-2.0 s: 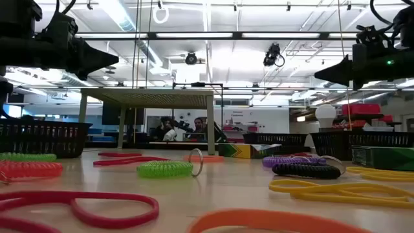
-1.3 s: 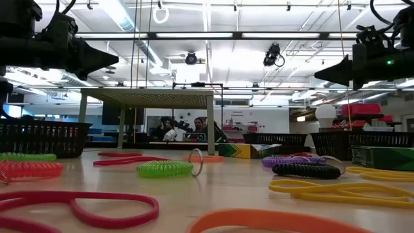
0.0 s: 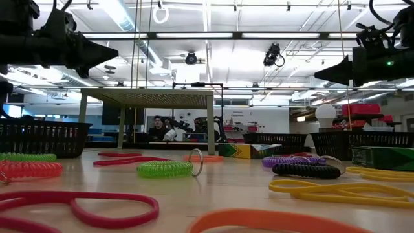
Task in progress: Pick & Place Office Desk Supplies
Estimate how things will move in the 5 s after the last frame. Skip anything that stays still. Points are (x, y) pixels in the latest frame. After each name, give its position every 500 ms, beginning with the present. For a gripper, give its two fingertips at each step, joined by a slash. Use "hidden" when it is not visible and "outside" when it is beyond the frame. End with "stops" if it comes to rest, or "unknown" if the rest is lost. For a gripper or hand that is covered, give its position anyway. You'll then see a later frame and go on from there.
robot's left gripper: (118, 54)/(118, 54) (119, 56)/(119, 56) (121, 64)/(121, 64) stops
robot's right gripper: (313, 76)/(314, 77) (314, 59)/(314, 59) (311, 65)/(311, 65) (298, 92)/(299, 92) (299, 120)/(305, 121) (299, 132)/(308, 134) (297, 132)/(308, 134) (294, 131)/(307, 134) (291, 129)/(304, 132) (291, 135)/(303, 138) (291, 135)/(299, 137)

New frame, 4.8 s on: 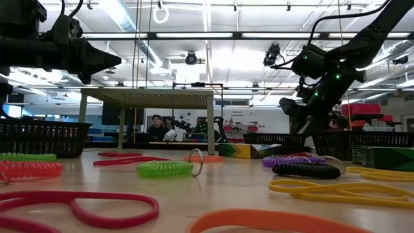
black slotted plastic basket: (275, 142) (275, 142) (273, 142) (272, 142) (270, 140) (264, 125) (254, 90) (220, 68) (190, 68) (188, 77) (188, 80)
robot's right gripper: (290, 135)/(300, 137) (292, 136)/(298, 137) (294, 136)/(297, 137) (294, 136)/(296, 136) (291, 133)/(293, 133) (285, 115)/(287, 115) (276, 83)/(277, 84) (237, 53)/(238, 54) (201, 55)/(201, 55) (198, 68)/(199, 69) (205, 61)/(207, 62)

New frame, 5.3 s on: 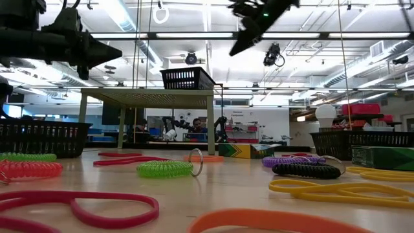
black slotted plastic basket: (188, 80) (188, 80) (188, 80) (188, 80) (188, 80) (185, 80) (175, 78) (154, 76) (128, 79) (119, 81) (121, 81)
robot's left gripper: (123, 54)/(123, 54) (138, 41)/(138, 40) (170, 34)/(171, 33) (181, 54)/(182, 52) (185, 67)/(184, 69) (184, 71)/(183, 72) (183, 71)/(183, 71) (149, 54)/(149, 54) (121, 71)/(121, 71) (122, 73)/(121, 73) (117, 74)/(116, 75)
robot's right gripper: (231, 55)/(231, 56) (261, 60)/(261, 60) (275, 62)/(275, 62) (275, 60)/(275, 61) (275, 60)/(275, 61) (275, 58)/(275, 59) (275, 51)/(275, 51) (275, 51)/(275, 51) (275, 46)/(275, 47) stops

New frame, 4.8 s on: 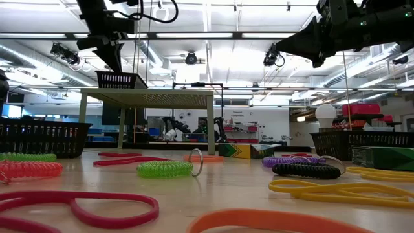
black slotted plastic basket: (38, 138) (38, 138) (38, 138) (38, 138) (38, 138) (38, 138) (36, 138) (49, 117) (90, 126) (132, 134) (148, 138)
green spiral coil keychain: (25, 158) (25, 158) (25, 158) (25, 158) (25, 158) (25, 158) (25, 158) (25, 158) (31, 159) (36, 160) (39, 160)
robot's left gripper: (120, 74)/(119, 74) (118, 72)/(116, 74) (128, 52)/(129, 51) (106, 49)/(106, 49) (93, 86)/(93, 85) (51, 99)/(49, 97) (29, 133)/(24, 138) (62, 101)/(62, 101) (149, 98)/(150, 97) (154, 101)/(162, 96) (140, 98)/(126, 93)

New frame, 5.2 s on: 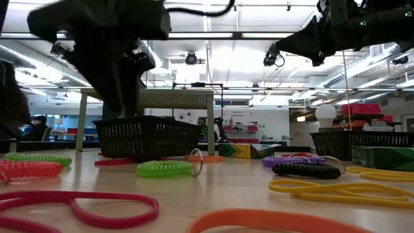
black slotted plastic basket: (148, 138) (147, 138) (166, 90) (185, 41) (172, 66) (160, 72) (160, 75) (157, 76) (156, 80) stops
robot's left gripper: (136, 115)/(122, 114) (129, 138)/(126, 139) (188, 5)/(188, 5) (190, 37)/(190, 37) (175, 62)/(175, 62) (163, 69)/(163, 69) (164, 73)/(164, 73) (159, 76)/(159, 76) (159, 76)/(160, 76) (158, 74)/(158, 74) (132, 65)/(134, 66)

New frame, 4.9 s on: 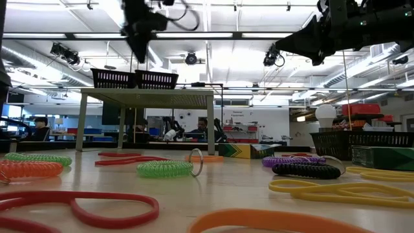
robot's left gripper: (139, 63)/(141, 64) (130, 82)/(131, 82) (140, 84)/(141, 84) (140, 71)/(140, 71) (168, 37)/(168, 37) (184, 45)/(184, 45) (188, 62)/(188, 62) stops
robot's right gripper: (275, 45)/(275, 45) (275, 45)/(275, 45) (275, 44)/(275, 44) (275, 44)/(275, 44) (275, 42)/(275, 42) (275, 51)/(275, 51) (355, 103)/(353, 103) (379, 134)/(375, 132) (366, 134)/(364, 133) (321, 127)/(331, 127) (324, 148)/(329, 147)

